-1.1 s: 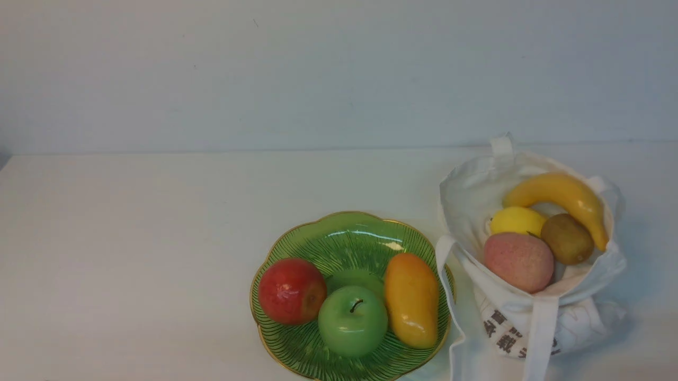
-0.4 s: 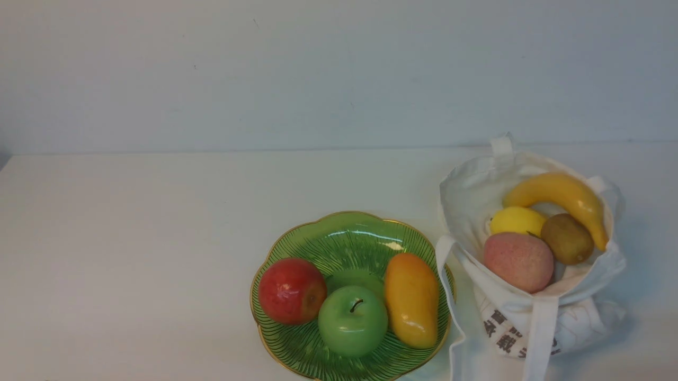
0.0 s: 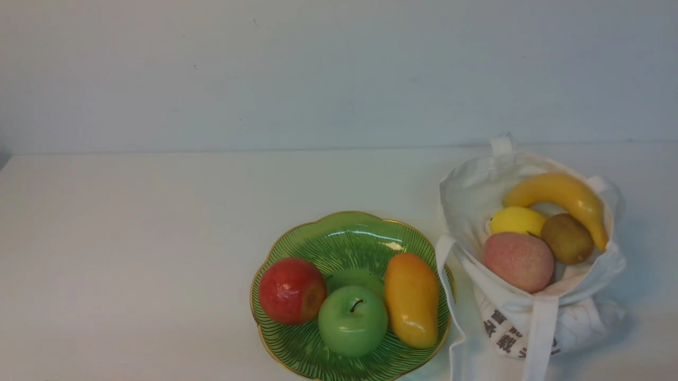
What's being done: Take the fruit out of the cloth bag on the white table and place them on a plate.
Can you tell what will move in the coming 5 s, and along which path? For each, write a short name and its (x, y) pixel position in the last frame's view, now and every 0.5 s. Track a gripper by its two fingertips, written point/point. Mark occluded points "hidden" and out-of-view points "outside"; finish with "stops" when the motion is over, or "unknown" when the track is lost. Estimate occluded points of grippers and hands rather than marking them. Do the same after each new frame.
yellow banana: (566, 197) (566, 197) (566, 197) (566, 197) (566, 198) (566, 200) (567, 201) (568, 187) (516, 175) (354, 214) (342, 231)
robot's right gripper: outside outside outside outside (602, 205)/(611, 204) (545, 190)/(583, 179) (546, 211)/(584, 198) (562, 186)/(590, 178) (512, 172)/(540, 168) (354, 222)/(378, 217) (346, 246)/(385, 238)

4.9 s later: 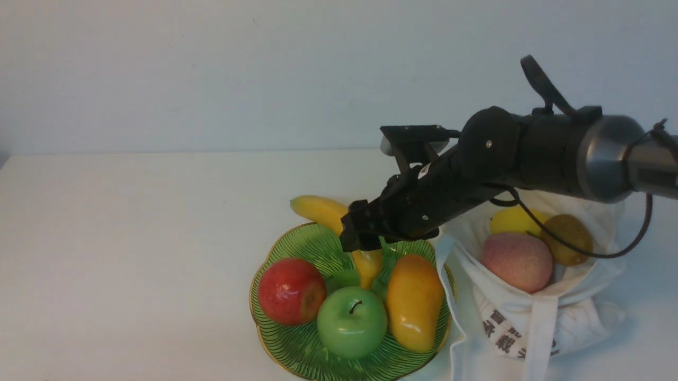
yellow banana: (343, 226) (336, 254) stops
robot's right gripper: (349, 241)/(381, 235) (353, 231)/(397, 213) (454, 128)/(455, 127) outside outside (670, 313)/(670, 312) outside outside outside stops

